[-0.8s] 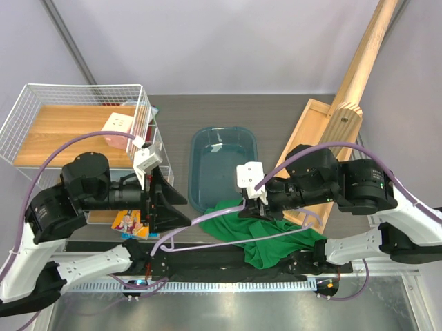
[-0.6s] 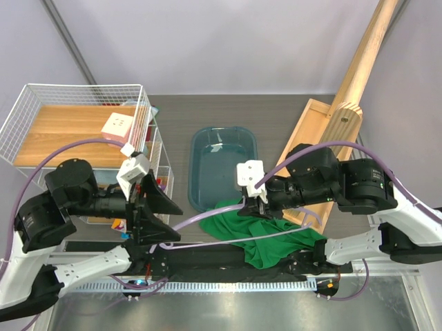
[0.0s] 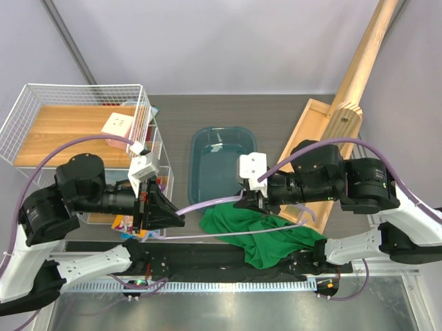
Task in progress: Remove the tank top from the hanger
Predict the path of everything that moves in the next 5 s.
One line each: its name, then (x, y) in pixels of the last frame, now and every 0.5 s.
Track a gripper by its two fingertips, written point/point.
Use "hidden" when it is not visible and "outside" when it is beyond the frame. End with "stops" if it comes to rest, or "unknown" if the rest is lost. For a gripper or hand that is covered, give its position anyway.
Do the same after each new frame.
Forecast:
purple hanger: (231, 216) (196, 180) (253, 129) (304, 106) (335, 104) (338, 112) (340, 103) (339, 103) (342, 108) (346, 108) (351, 109)
robot's left gripper: (186, 218)/(186, 219) (157, 200)/(157, 201) (222, 142)/(223, 143) (270, 116)/(270, 117) (293, 112)/(293, 113) (297, 117)/(297, 118) (277, 110)/(288, 123) (219, 137)/(235, 154) (230, 216)/(249, 236) (242, 230)/(270, 237) (229, 235)/(255, 231)
robot's right gripper: (234, 204)/(234, 198) (272, 210)/(274, 168) (393, 223)/(370, 161) (416, 212)/(396, 151) (427, 219)/(410, 156) (423, 219)/(407, 156) (385, 204)/(376, 151) (358, 204)/(354, 157) (329, 211)/(328, 168) (326, 212)/(325, 169) (316, 213)/(315, 172)

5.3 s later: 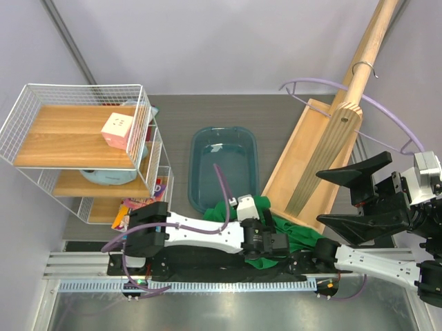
purple hanger: (354, 110) (348, 115) (348, 116) (346, 116) (347, 115) (351, 114) stops
green tank top: (259, 231) (259, 231) (259, 231) (257, 230) (250, 225) (233, 207) (226, 177) (224, 174) (224, 188) stops
robot's left gripper: (242, 236)/(267, 229) (232, 238)/(256, 230) (240, 235)/(254, 229) (246, 229)/(246, 229) (244, 218)/(244, 218) (231, 193)/(231, 193) (221, 144)/(221, 144) (231, 158)/(231, 158) (228, 173)/(233, 175) (217, 169)/(240, 176) (209, 169)/(228, 179)
robot's right gripper: (317, 213)/(315, 172) (323, 215)/(321, 174) (319, 215)/(317, 174) (319, 214)/(317, 173) (318, 212)/(317, 172) (317, 211)/(316, 171) (315, 211)/(314, 171) (320, 212)/(319, 172) (316, 210)/(316, 172) (313, 209)/(314, 175) (283, 214)/(282, 181)

